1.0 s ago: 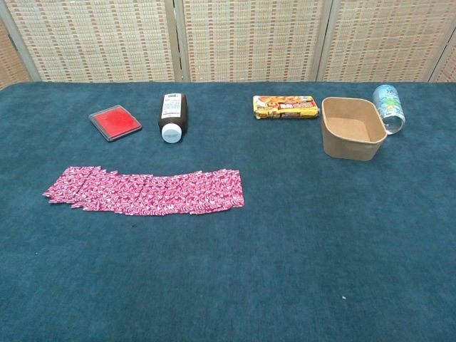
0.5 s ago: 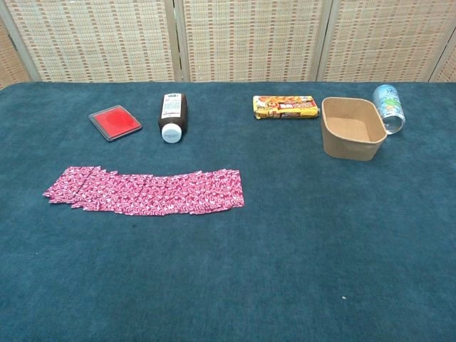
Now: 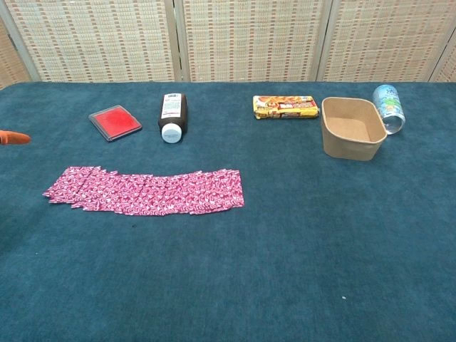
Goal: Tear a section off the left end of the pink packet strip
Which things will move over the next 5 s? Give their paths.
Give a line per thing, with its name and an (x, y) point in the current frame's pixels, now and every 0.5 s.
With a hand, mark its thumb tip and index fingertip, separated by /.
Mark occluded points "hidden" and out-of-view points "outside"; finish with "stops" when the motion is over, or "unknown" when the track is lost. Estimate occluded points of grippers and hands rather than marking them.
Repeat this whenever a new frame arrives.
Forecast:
pink patterned card: (69, 182) (69, 182) (67, 182) (51, 180) (29, 183) (29, 183) (13, 187) (1, 194) (1, 194) hidden hidden
five-fingered robot hand: (0, 178)/(31, 140) (7, 217)/(66, 181) (12, 224)/(72, 186) (0, 219)/(48, 185) (0, 217)/(15, 183) (0, 217)/(21, 183) outside outside (1, 209)/(45, 170) (4, 224)/(61, 188) (2, 228)/(60, 190)

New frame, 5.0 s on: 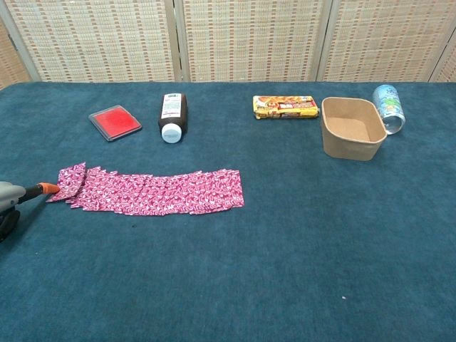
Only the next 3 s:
pink patterned card: (68, 182) (63, 183) (66, 183) (65, 182) (52, 177) (24, 170) (17, 170)
five-fingered robot hand: (2, 228)/(60, 190) (0, 219)/(45, 182) (4, 216)/(58, 180) (12, 228)/(73, 193) (8, 226)/(64, 189) (0, 212)/(41, 177) (0, 198)/(44, 164)

